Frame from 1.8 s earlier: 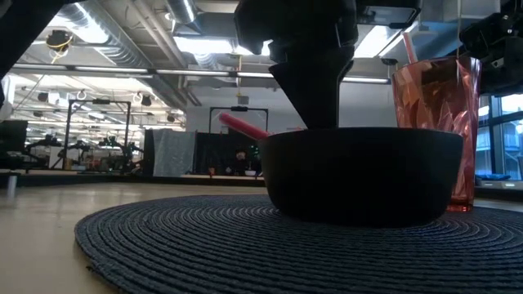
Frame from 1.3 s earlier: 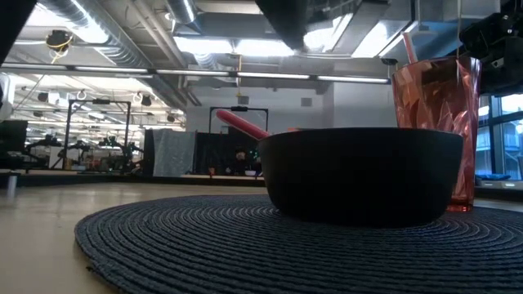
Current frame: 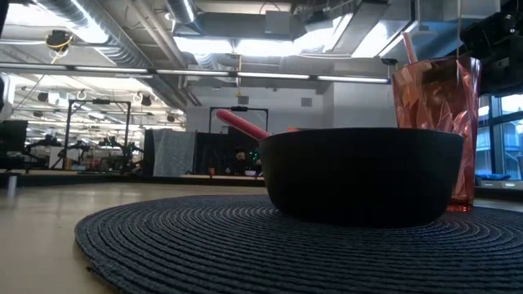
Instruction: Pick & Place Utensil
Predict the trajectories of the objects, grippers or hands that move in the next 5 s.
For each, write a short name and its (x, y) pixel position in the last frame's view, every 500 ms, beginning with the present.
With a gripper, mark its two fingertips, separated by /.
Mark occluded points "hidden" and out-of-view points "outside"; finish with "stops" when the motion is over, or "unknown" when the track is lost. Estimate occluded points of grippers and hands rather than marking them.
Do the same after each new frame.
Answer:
robot's left gripper: outside outside outside (135, 46)/(134, 46) (129, 69)/(129, 69) stops
robot's right gripper: (406, 82)/(405, 82) (406, 78)/(405, 79) (406, 68)/(406, 69) (434, 30)/(433, 30) (418, 49)/(418, 50) (417, 51)/(417, 51) (419, 46)/(417, 47) stops

